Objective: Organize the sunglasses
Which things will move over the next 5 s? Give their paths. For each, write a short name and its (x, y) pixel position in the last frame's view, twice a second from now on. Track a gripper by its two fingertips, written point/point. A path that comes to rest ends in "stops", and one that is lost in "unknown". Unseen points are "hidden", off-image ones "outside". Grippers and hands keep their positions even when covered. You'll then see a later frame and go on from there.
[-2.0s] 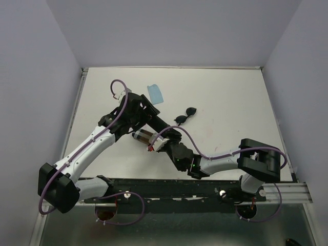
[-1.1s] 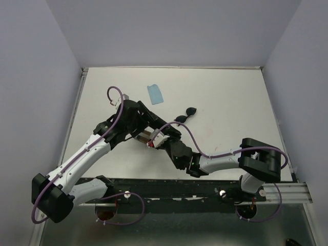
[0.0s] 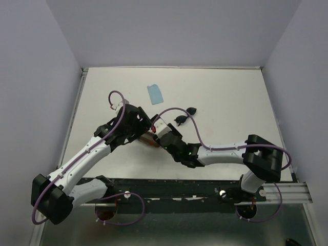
black folding glasses case: (168, 127) (183, 146) (184, 146) (184, 146) (182, 146) (181, 146) (180, 145) (180, 144) (182, 141) stops
robot's left gripper: (141, 133)/(154, 124) (156, 136)/(169, 130) (160, 138)/(173, 132) (160, 137)/(173, 132) (159, 138)/(173, 132) (166, 139)/(174, 135) (168, 139)/(171, 138) (168, 141)/(169, 140) (169, 140)/(170, 140) (161, 132)/(174, 129) (126, 131)/(139, 122)
robot's right gripper: (162, 135)/(170, 129) (177, 148)/(188, 146) (179, 142)/(194, 144) (173, 140)/(187, 142) (164, 142)/(176, 141) (164, 146)/(175, 145) (179, 139)/(193, 140) (187, 142)/(192, 142) (187, 134)/(191, 134) (174, 123)/(190, 118) (150, 92)/(165, 90)

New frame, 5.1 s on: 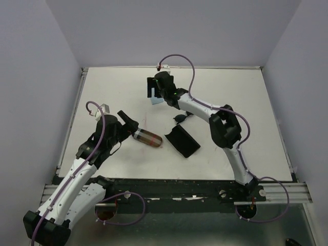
light blue cleaning cloth: (155, 94) hidden hidden (155, 94) (155, 94) (156, 107) (158, 116) (160, 117) (161, 117) (160, 120) (158, 123)
robot's left gripper: (124, 132)/(137, 123) (125, 134)/(138, 125) (125, 135)/(139, 126) (126, 134)/(139, 125) (125, 134)/(138, 124) (124, 132)/(138, 123) (129, 129)/(142, 120) (141, 112)/(152, 107) (147, 118)/(152, 115) (149, 118)/(152, 117) (149, 122)/(149, 122)
robot's right gripper: (148, 92)/(162, 90) (150, 100)/(158, 98) (149, 110)/(158, 106) (149, 105)/(156, 103) (149, 101)/(153, 100) (155, 109)/(155, 109) (166, 125)/(167, 123) (166, 126)/(173, 123) (170, 122)/(177, 121) stops

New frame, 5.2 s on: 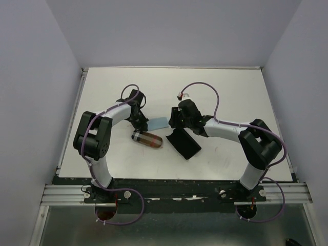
light blue cleaning cloth: (157, 124) (154, 126) (153, 127) (153, 127) (157, 126) (160, 127) (172, 134) (177, 138) (180, 140) stops
robot's left gripper: (147, 130)/(147, 130) (140, 130)/(146, 126) (138, 129)/(144, 126) (143, 129)/(143, 129) (149, 123)/(149, 123) (152, 124)/(152, 124) (165, 129)/(165, 129) (172, 132)/(172, 132) (173, 134)/(173, 134) (176, 132)/(176, 132) (176, 133)/(176, 133)
robot's right gripper: (169, 123)/(176, 122) (163, 121)/(169, 120) (160, 124)/(166, 123) (161, 126)/(163, 126) (164, 127)/(164, 127) (167, 128)/(167, 128) (180, 137)/(180, 137) (185, 143)/(185, 143) (188, 147)/(188, 147) (191, 147)/(191, 147) (191, 147)/(191, 147)

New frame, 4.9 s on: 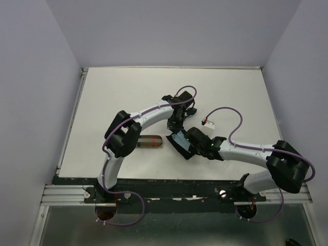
robot's left gripper: (176, 133)/(176, 133) (178, 132)/(178, 132) (176, 132)/(176, 132) (173, 134)/(176, 134) (170, 136)/(174, 137) (169, 135)/(174, 135) (169, 137)/(173, 138) (171, 139)/(172, 139) (174, 138)/(174, 138) (176, 134)/(176, 134) (169, 135)/(175, 135)

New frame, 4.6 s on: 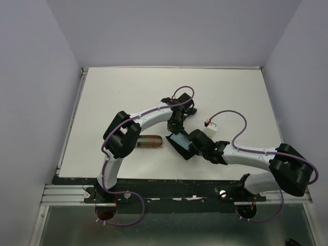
robot's left gripper: (177, 134)/(177, 134) (168, 136)/(175, 136) (172, 138)/(176, 138) (174, 139)/(176, 139) (176, 138)/(176, 138) (177, 134)/(177, 134) (179, 131)/(179, 131) (180, 131)/(180, 131) (179, 130)/(179, 130) (174, 133)/(174, 133) (170, 133)/(176, 133)

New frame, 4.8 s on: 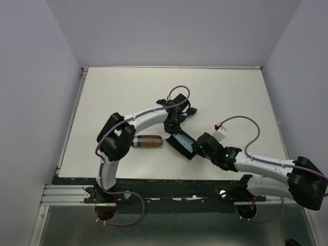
robot's left gripper: (172, 133)/(176, 133) (168, 134)/(173, 134) (165, 141)/(169, 140) (166, 138)/(170, 138) (160, 142)/(165, 142) (160, 150)/(163, 150) (167, 148)/(170, 148) (168, 148)/(170, 147) (168, 145)/(171, 145) (165, 135)/(167, 135) (149, 136)/(163, 134)
robot's right gripper: (193, 144)/(196, 146) (187, 141)/(188, 141) (189, 143)/(190, 143) (185, 143)/(187, 143) (174, 140)/(176, 140) (179, 139)/(180, 139) (182, 140)/(182, 140) (183, 138)/(183, 138) (182, 138)/(182, 138) (179, 107)/(196, 108) (176, 103)/(184, 86)

